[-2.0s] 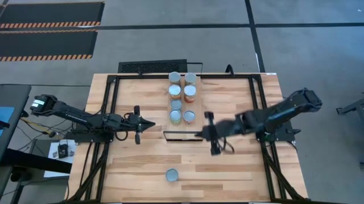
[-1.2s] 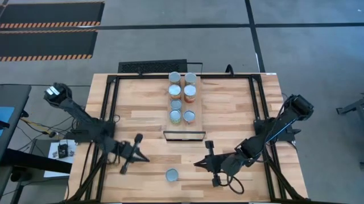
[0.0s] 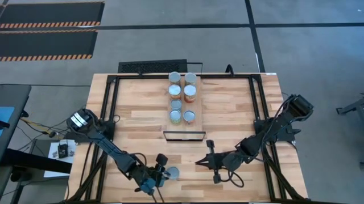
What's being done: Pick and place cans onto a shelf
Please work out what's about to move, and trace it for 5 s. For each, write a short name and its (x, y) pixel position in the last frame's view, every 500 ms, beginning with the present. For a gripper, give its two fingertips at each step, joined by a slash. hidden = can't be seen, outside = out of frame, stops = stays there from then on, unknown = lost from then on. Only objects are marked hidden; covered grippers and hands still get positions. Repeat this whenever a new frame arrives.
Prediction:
short can with silver lid: (173, 173) (180, 167) (192, 165) (198, 163) (198, 162) (198, 162) (198, 162) (204, 160) (212, 150) (213, 119) (200, 105)
robot's left gripper: (170, 175)/(168, 178) (173, 174)/(173, 174) (194, 170)/(194, 170) (199, 168)/(199, 168) (194, 170)/(193, 173) (180, 174)/(180, 174) (161, 160)/(161, 160) (157, 144)/(157, 144) (156, 129)/(156, 129) (157, 122)/(157, 122) (157, 117)/(157, 117)
robot's right gripper: (196, 164)/(196, 164) (198, 168)/(198, 168) (211, 160)/(211, 160) (214, 163)/(214, 163) (213, 164)/(213, 160) (205, 165)/(205, 164) (199, 170)/(198, 165) (202, 169)/(201, 165) (213, 161)/(213, 160) (212, 121)/(212, 121) (199, 109)/(199, 109)

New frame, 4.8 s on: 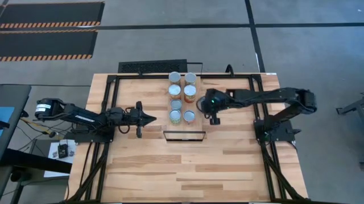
short can with silver lid: (205, 105) (193, 105) (191, 105) stops
robot's right gripper: (204, 110)/(204, 110) (193, 110)/(193, 110) (191, 111)/(191, 111) (191, 111)/(190, 110) (191, 110)/(190, 108) (190, 109)/(189, 107) (190, 110)/(189, 106) (192, 108)/(191, 105) (200, 104)/(200, 104) (213, 107)/(213, 107) (223, 106)/(223, 106)

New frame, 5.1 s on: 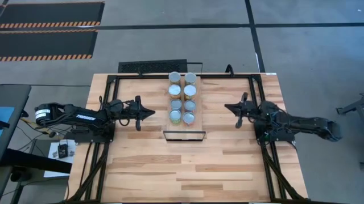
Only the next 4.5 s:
robot's left gripper: (155, 112)/(155, 112) (154, 112)/(154, 112) (150, 110)/(150, 110) (143, 108)/(143, 108) (142, 114)/(142, 114) stops
robot's right gripper: (224, 106)/(224, 105) (229, 105)/(229, 105) (229, 103)/(229, 103) (230, 100)/(230, 100) (228, 104)/(229, 103) stops

